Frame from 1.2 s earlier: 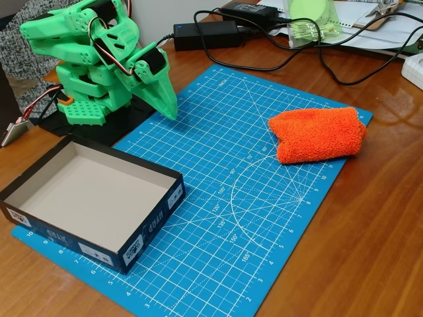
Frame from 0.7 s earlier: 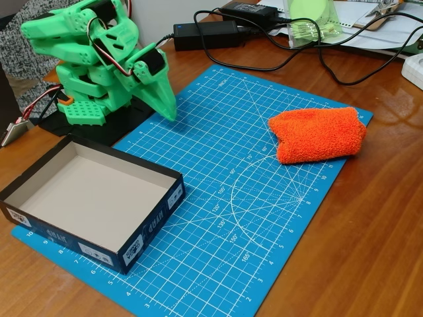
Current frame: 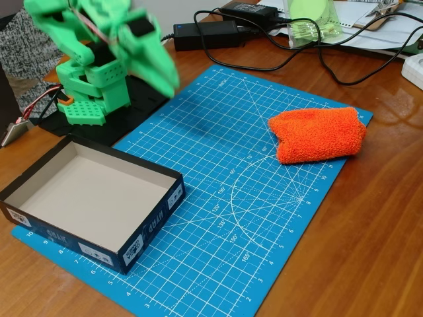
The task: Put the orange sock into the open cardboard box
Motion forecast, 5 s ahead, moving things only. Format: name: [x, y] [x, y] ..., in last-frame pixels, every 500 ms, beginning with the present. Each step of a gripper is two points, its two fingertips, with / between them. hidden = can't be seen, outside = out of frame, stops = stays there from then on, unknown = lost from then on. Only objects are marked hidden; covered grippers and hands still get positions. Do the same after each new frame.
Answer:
orange sock: [317, 135] [317, 135] [317, 135] [317, 135] [323, 140] [329, 84] [303, 34] [230, 55] [157, 76] [118, 120] [95, 160]
gripper: [173, 103]/[177, 98] [258, 43]/[278, 17] [310, 116]/[332, 96] [313, 134]/[324, 106] [310, 159]/[314, 129] [334, 145]/[335, 143] [289, 6]/[291, 3] [206, 8]/[209, 4] [167, 87]/[167, 87] [126, 133]/[124, 135] [101, 182]/[98, 183]

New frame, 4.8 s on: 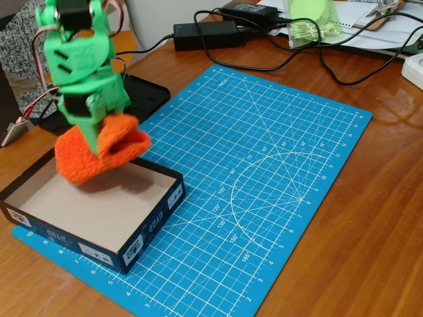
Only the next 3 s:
orange sock: [100, 147] [88, 180] [81, 173] [81, 190] [83, 201] stops
gripper: [112, 161]/[110, 162] [99, 191]/[96, 193] [105, 178]/[95, 187] [84, 177]/[57, 200] [93, 165]/[75, 184] [197, 37]/[197, 36] [183, 95]/[183, 95]

